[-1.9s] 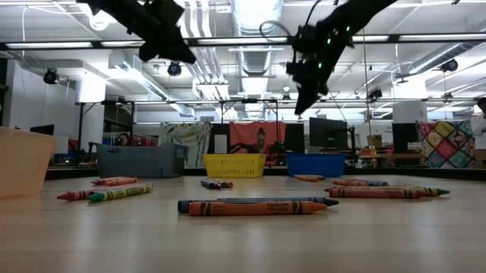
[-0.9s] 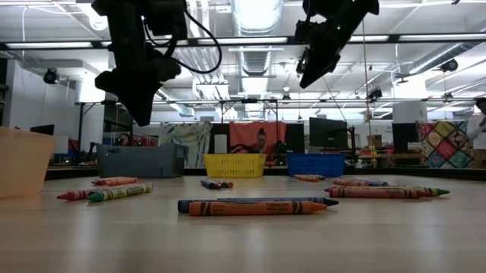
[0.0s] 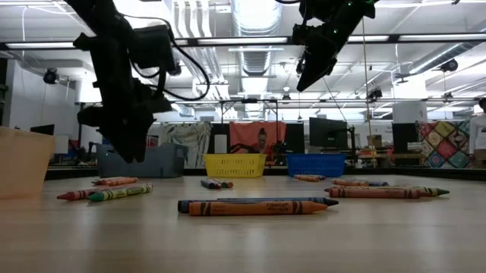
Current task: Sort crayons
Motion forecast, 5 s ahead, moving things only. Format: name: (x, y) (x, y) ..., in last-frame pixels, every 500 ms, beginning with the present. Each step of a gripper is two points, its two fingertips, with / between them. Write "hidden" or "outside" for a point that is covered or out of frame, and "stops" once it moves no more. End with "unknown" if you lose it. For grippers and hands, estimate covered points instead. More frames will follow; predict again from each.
orange crayon: (122, 181) (122, 181) (121, 182) (119, 182) (119, 181) (128, 159) (91, 133) (41, 108) (2, 88) hidden hidden
robot's left gripper: (130, 162)/(139, 161) (130, 170)/(140, 169) (130, 174)/(140, 174) (131, 184)/(141, 185) (143, 182)/(146, 182) (156, 162)/(156, 162) (158, 90)/(158, 90) (92, 43)/(92, 43) outside outside outside
robot's right gripper: (300, 89)/(300, 90) (298, 88)/(298, 89) (297, 88)/(298, 88) (295, 86)/(296, 87) (295, 86)/(296, 87) (295, 86)/(296, 87) (297, 87)/(298, 88) (296, 80)/(297, 81) (292, 75)/(293, 77) stops

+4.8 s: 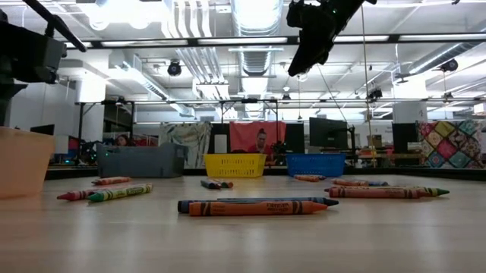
robot's left gripper: outside (31, 92)/(18, 91) (146, 40)/(143, 36) (176, 66)/(174, 65) (202, 75)/(203, 75) (185, 92)/(186, 92) (192, 85)/(192, 85) (197, 77)/(198, 77) (204, 64)/(206, 64) (205, 61)/(207, 61) (208, 55)/(210, 55)
robot's right gripper: (291, 73)/(292, 75) (291, 73)/(292, 75) (290, 71)/(292, 74) (303, 106)/(305, 109) (349, 135)/(351, 136) (354, 144)/(357, 144) (316, 142)/(320, 143) (352, 141)/(356, 142) (444, 127)/(444, 127) outside outside

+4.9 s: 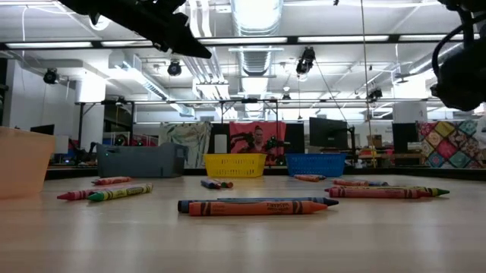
yellow crayon: hidden hidden hidden hidden (436, 127) (369, 126) (302, 126) (248, 127) (243, 137) (236, 139) (229, 139)
robot's left gripper: (208, 55)/(210, 55) (209, 52)/(211, 52) (209, 52)/(211, 52) (209, 52)/(211, 52) (209, 52)/(211, 52) (209, 52)/(211, 52) (209, 52)/(211, 52) (206, 53)/(208, 53) (190, 40)/(193, 40) (186, 36)/(189, 35) (186, 35)/(188, 34)
robot's right gripper: outside outside outside outside (408, 119)/(408, 119) (310, 95)/(310, 95) (265, 101)/(265, 101) (240, 122)/(240, 122) (236, 131)/(236, 131) (234, 124)/(234, 124) (225, 134)/(225, 134)

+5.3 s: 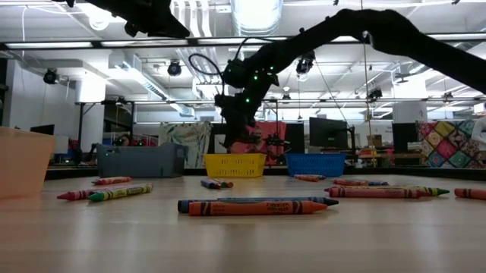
robot's left gripper: (185, 35)/(188, 34) (185, 36)/(188, 35) (185, 37)/(188, 36) (185, 37)/(188, 36) (185, 38)/(187, 37) (185, 38)/(187, 37) (191, 51)/(194, 51) (192, 51)/(195, 51) (194, 47)/(197, 46) (207, 21)/(208, 17) (215, 1)/outside
robot's right gripper: (230, 146)/(230, 146) (235, 161)/(235, 161) (233, 164)/(233, 164) (232, 163)/(233, 163) (231, 162)/(232, 162) (240, 132)/(241, 132) (256, 93)/(257, 94) (275, 75)/(275, 78) (315, 84)/(315, 87) (360, 114)/(359, 117) (342, 122)/(342, 125)

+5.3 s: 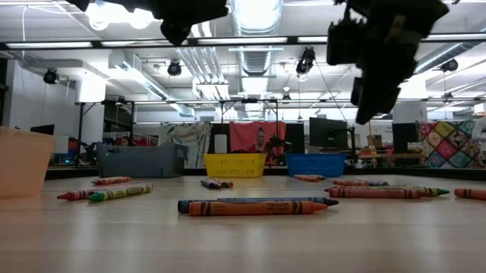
dark gray crayon: (276, 202) (276, 202) (276, 202) (276, 202) (276, 202) (276, 202) (276, 202) (276, 201) (273, 198) (268, 196) (264, 194)
robot's left gripper: (227, 11)/(226, 4) (261, 50)/(262, 41) (288, 126)/(291, 125) (292, 156)/(294, 156) (301, 180)/(307, 179) (305, 179)/(311, 178) (307, 187)/(313, 187) (304, 189)/(309, 191) (296, 170)/(298, 172) (277, 197)/(277, 202) (270, 201)/(270, 201)
robot's right gripper: (365, 116)/(364, 120) (412, 102)/(408, 108) (402, 104)/(398, 109) (389, 106)/(386, 111) (381, 108)/(379, 112) (378, 108)/(376, 112) (377, 108)/(375, 112) stops

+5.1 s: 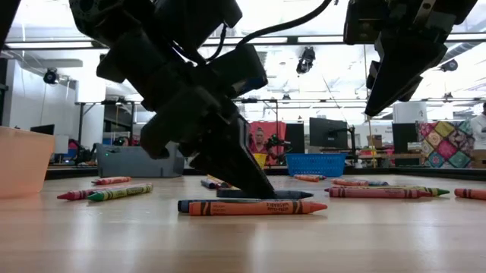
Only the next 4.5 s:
dark gray crayon: (264, 194) (224, 112) (194, 97) (167, 120) (156, 133) hidden hidden hidden hidden hidden
robot's left gripper: (267, 194)/(267, 194) (228, 111)/(228, 111) (198, 96)/(198, 96) (164, 123)/(164, 123) (158, 136)/(158, 136) (152, 145)/(152, 145) (156, 153)/(156, 154) (158, 148)/(159, 149) (182, 118)/(183, 118) (184, 115)/(186, 114)
robot's right gripper: (374, 108)/(372, 112) (369, 108)/(367, 111) (340, 101)/(339, 103) (312, 84)/(312, 85) (309, 89)/(310, 90) (301, 84)/(302, 84) (300, 84)/(301, 84) (303, 81)/(305, 82) (306, 111)/(308, 111) (301, 133)/(302, 133)

